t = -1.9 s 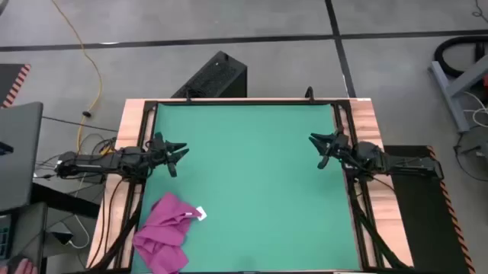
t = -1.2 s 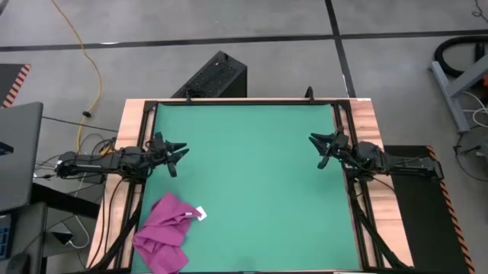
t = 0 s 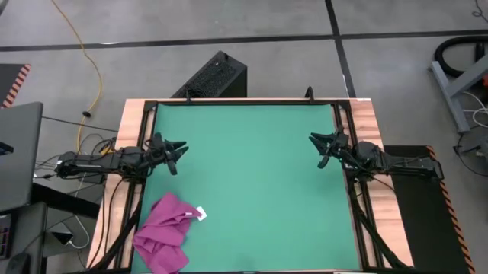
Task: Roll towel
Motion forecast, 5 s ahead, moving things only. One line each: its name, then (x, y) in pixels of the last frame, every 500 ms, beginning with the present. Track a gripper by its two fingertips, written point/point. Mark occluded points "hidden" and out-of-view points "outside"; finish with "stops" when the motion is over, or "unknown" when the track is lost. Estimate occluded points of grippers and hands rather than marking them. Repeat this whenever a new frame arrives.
magenta towel: (165, 233) (165, 233) (165, 233) (165, 233) (165, 233) (165, 232) (165, 231) (165, 231) (208, 205) (237, 180) (239, 179)
robot's left gripper: (186, 142)/(188, 146) (184, 140)/(187, 143) (189, 149)/(189, 157) (191, 161)/(190, 171) (180, 147)/(180, 158) (180, 144)/(181, 156) (180, 144)/(181, 156) (180, 144)/(181, 156) (185, 152)/(185, 164) (215, 174)/(216, 185) (241, 178)/(244, 188)
robot's right gripper: (308, 138)/(310, 134) (307, 140)/(309, 136) (297, 149)/(300, 137) (245, 186)/(243, 171) (202, 215)/(198, 202) (191, 226)/(187, 213) (195, 211)/(194, 203) (192, 201)/(192, 201) (229, 154)/(229, 154) (259, 134)/(259, 134) (260, 129)/(260, 128)

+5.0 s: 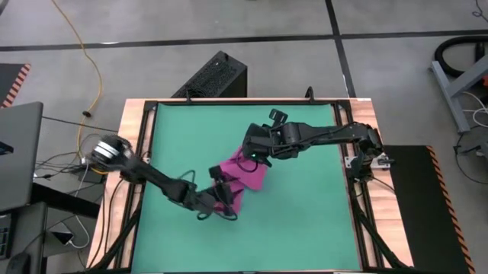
magenta towel: (239, 179) (239, 179) (239, 179) (238, 179) (235, 154) (232, 129) (231, 110) (229, 118) (230, 158) (235, 177) (235, 177)
robot's left gripper: (241, 178)/(244, 188) (263, 184)/(268, 193) (262, 173)/(268, 180) (252, 178)/(252, 178) (219, 152)/(219, 152) (202, 101)/(202, 101) (187, 66)/(187, 66) (195, 127)/(195, 127) (194, 191)/(194, 191) (195, 175)/(195, 175) (196, 177)/(196, 177)
robot's right gripper: (260, 129)/(260, 128) (261, 127)/(261, 127) (261, 129)/(261, 129) (265, 126)/(265, 126) (277, 111)/(277, 111) (277, 84)/(277, 84) (288, 65)/(288, 65) (289, 129)/(289, 129) (292, 172)/(292, 172) (288, 156)/(289, 156) (289, 151)/(289, 151)

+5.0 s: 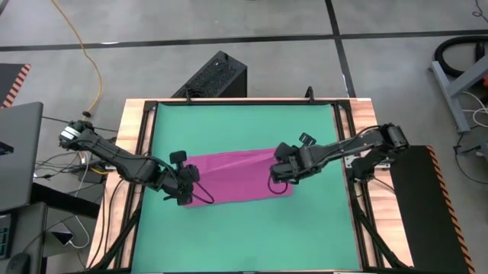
robot's left gripper: (196, 177)/(196, 177) (197, 178)/(197, 178) (198, 176)/(198, 176) (198, 175)/(198, 175) (200, 174)/(200, 174) (197, 171)/(198, 175) (194, 158)/(197, 165) (200, 173)/(202, 179) (199, 176)/(201, 180) (206, 195)/(206, 201) (204, 204)/(204, 210)
robot's right gripper: (289, 151)/(289, 151) (284, 154)/(285, 154) (284, 151)/(284, 151) (282, 152)/(282, 152) (282, 152)/(282, 152) (282, 150)/(282, 149) (282, 150)/(282, 149) (280, 151)/(281, 149) (275, 141)/(281, 134) (261, 189)/(260, 179) (278, 199)/(277, 190)

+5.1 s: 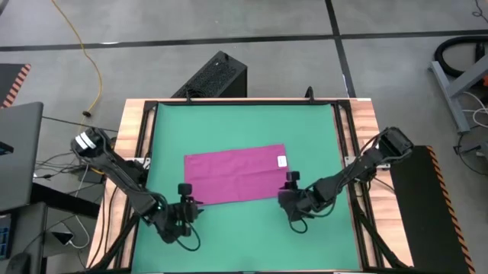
robot's left gripper: (205, 204)/(205, 210) (194, 200)/(195, 205) (178, 181)/(179, 186) (197, 177)/(199, 182) (191, 190)/(192, 195) (175, 187)/(176, 192) (173, 183)/(174, 188) (177, 175)/(179, 180) (178, 178)/(178, 183) (183, 178)/(183, 183) (213, 192)/(214, 198)
robot's right gripper: (279, 200)/(279, 190) (281, 200)/(282, 190) (274, 184)/(276, 175) (256, 171)/(258, 161) (254, 180)/(255, 170) (255, 184)/(256, 174) (254, 182)/(255, 172) (249, 169)/(251, 159) (250, 178)/(250, 168) (256, 191)/(255, 181) (245, 181)/(245, 173)

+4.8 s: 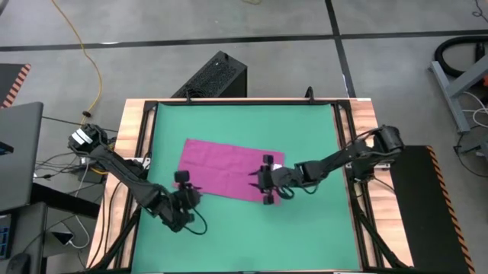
magenta towel: (230, 170) (230, 170) (230, 171) (230, 171) (230, 171) (228, 170) (228, 169) (227, 171) (226, 181) stops
robot's left gripper: (203, 188)/(204, 194) (217, 193)/(218, 198) (221, 193)/(221, 197) (219, 188)/(219, 191) (222, 190)/(222, 190) (219, 187)/(219, 187) (213, 182)/(213, 182) (212, 180)/(212, 180) (212, 184)/(212, 184) (203, 184)/(202, 188) (200, 184)/(199, 192)
robot's right gripper: (248, 183)/(249, 174) (246, 187)/(246, 179) (248, 189)/(247, 181) (248, 190)/(247, 181) (247, 190)/(246, 182) (239, 160)/(242, 152) (263, 157)/(266, 151) (267, 175)/(271, 168) (262, 197)/(265, 189) (255, 194)/(257, 185) (244, 178)/(243, 168)

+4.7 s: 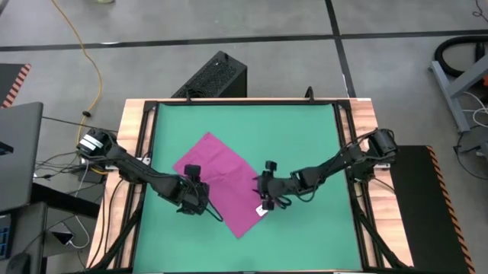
magenta towel: (225, 185) (225, 185) (225, 185) (229, 183) (234, 180) (237, 178) (237, 178) (237, 178) (234, 177) (233, 177) (231, 181)
robot's left gripper: (202, 183)/(201, 190) (207, 187)/(208, 195) (189, 171)/(190, 172) (184, 171)/(184, 171) (198, 152)/(198, 152) (206, 148)/(206, 148) (214, 169)/(215, 173) (217, 173)/(219, 181) (215, 176)/(217, 184) (213, 177)/(214, 185) (207, 177)/(209, 184)
robot's right gripper: (251, 189)/(252, 179) (243, 169)/(242, 159) (244, 172)/(242, 163) (246, 180)/(243, 171) (244, 178)/(242, 168) (244, 166)/(243, 157) (250, 171)/(247, 160) (250, 170)/(247, 158) (250, 172)/(247, 161) (249, 175)/(247, 164) (247, 183)/(246, 172)

